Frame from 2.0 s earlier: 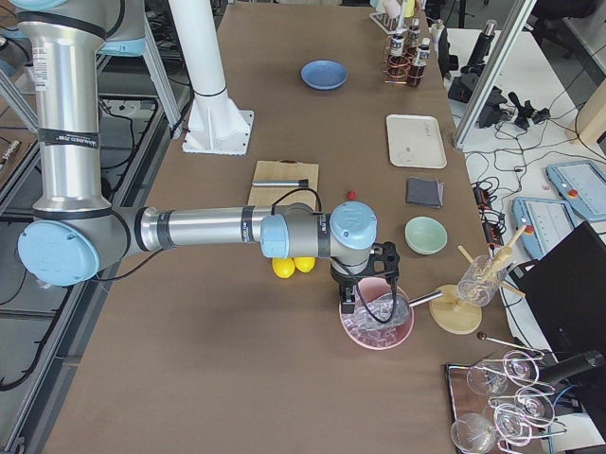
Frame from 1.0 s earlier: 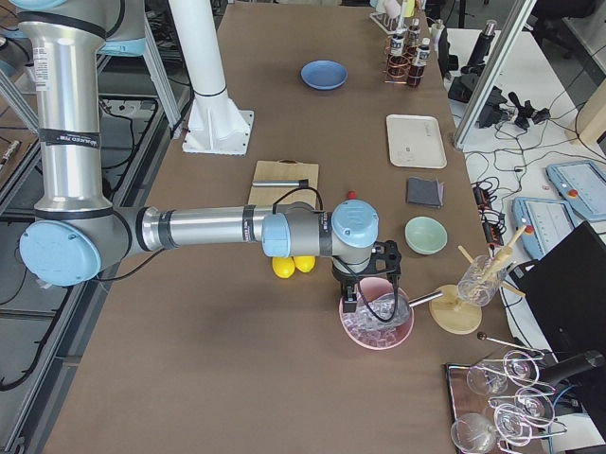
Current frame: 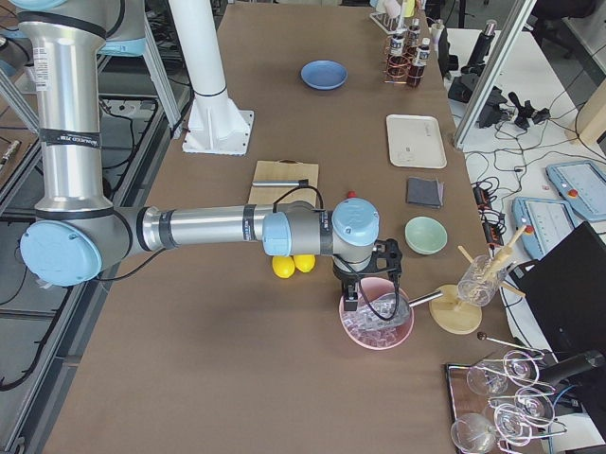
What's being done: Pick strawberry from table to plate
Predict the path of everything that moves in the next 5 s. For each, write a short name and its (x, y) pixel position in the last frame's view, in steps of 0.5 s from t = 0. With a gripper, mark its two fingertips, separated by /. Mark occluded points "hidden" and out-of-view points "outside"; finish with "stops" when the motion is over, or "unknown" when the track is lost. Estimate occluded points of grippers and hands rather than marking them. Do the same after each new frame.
robot's left gripper: outside outside outside outside outside outside outside outside outside (370, 3)/(366, 11) (368, 8)/(363, 15)
robot's right gripper: (346, 270)/(348, 303) (347, 268)/(350, 302) (347, 268)/(350, 301) (348, 263)/(351, 296) (345, 262)/(349, 295) (346, 261)/(349, 294) (348, 258)/(352, 291) (349, 257)/(353, 290) (354, 249)/(359, 282) (369, 219)/(374, 248) (373, 193)/(376, 219)

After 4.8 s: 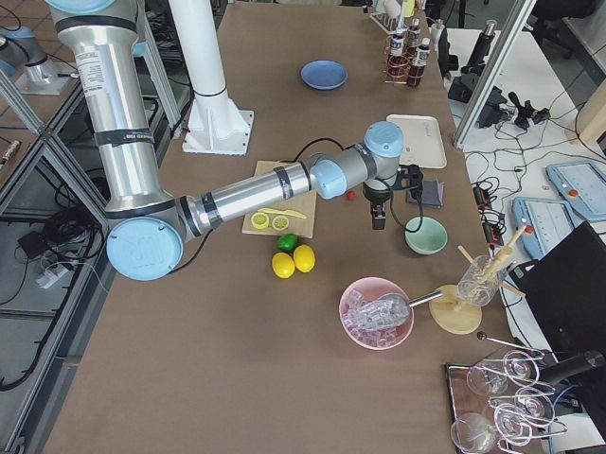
blue plate: (324, 75) (324, 75) (324, 75) (324, 75) (324, 75) (324, 75) (325, 76) (328, 78) (338, 75) (337, 86) (325, 111)
robot's left gripper: (370, 5)/(365, 13) (359, 21)/(356, 26) (347, 40)/(344, 44) (341, 55)/(337, 60) (337, 60)/(333, 65) (336, 64)/(333, 67) (335, 66)/(333, 68) (333, 68)/(333, 68) (341, 63)/(341, 63) (344, 73)/(344, 74) (329, 97)/(329, 97)
robot's right gripper: (373, 201)/(377, 228) (371, 186)/(373, 210) (372, 182)/(374, 207) (373, 181)/(374, 205) (374, 182)/(375, 206) (374, 182)/(375, 206) (374, 182)/(375, 206) (374, 182)/(374, 206) (374, 181)/(374, 205) (372, 179)/(373, 202) (364, 181)/(365, 202)

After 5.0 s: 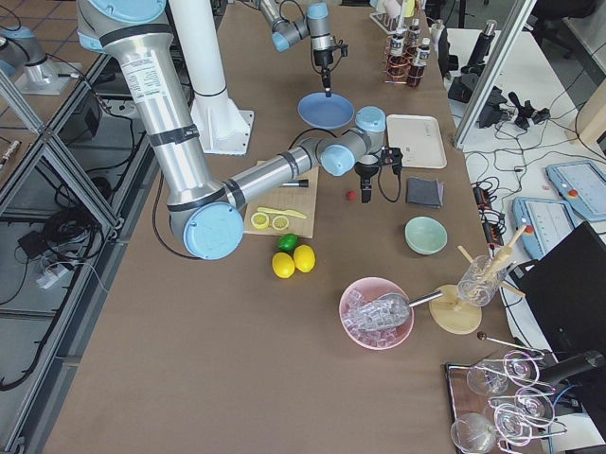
blue plate: (326, 111) (321, 120) (316, 129) (314, 133) stops
robot's left gripper: (330, 96)/(330, 96) (322, 112)/(322, 113) (319, 117)/(319, 117) (319, 113)/(318, 117) (320, 105)/(318, 112) (321, 104)/(319, 111) (322, 102)/(320, 110) (331, 95)/(329, 102) (351, 73)/(346, 81) (366, 49)/(361, 58) (361, 32)/(356, 42)
robot's right gripper: (364, 181)/(365, 202) (358, 182)/(358, 202) (353, 182)/(353, 201) (350, 182)/(350, 201) (352, 182)/(352, 200) (353, 185)/(353, 203) (351, 190)/(351, 202) (353, 187)/(354, 194) (353, 161)/(353, 168) (338, 135)/(338, 141) (320, 126)/(320, 132)

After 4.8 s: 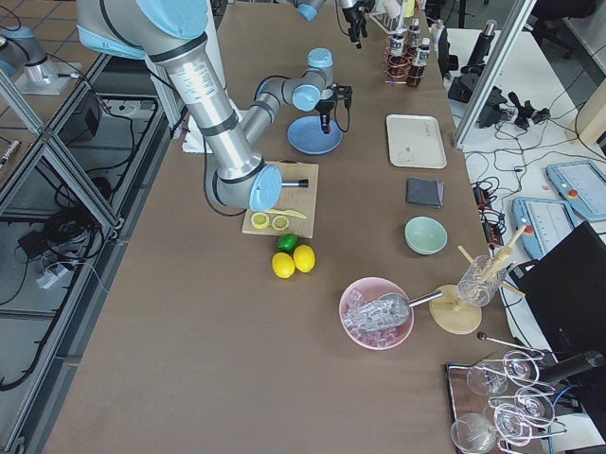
robot's left gripper: (365, 37)/(359, 47) (359, 21)/(353, 30) (358, 4)/(351, 14) (357, 3)/(350, 12) (357, 3)/(350, 12) (357, 3)/(350, 13) outside/(350, 8) outside stops
robot's right gripper: (326, 127)/(326, 133) (315, 127)/(315, 132) (312, 131)/(313, 136) (310, 132)/(311, 137) (311, 134)/(312, 139) (316, 125)/(316, 138) (329, 122)/(329, 139) (344, 181)/(350, 203) (350, 263)/(357, 295) (336, 299)/(339, 335) (331, 301)/(332, 337)

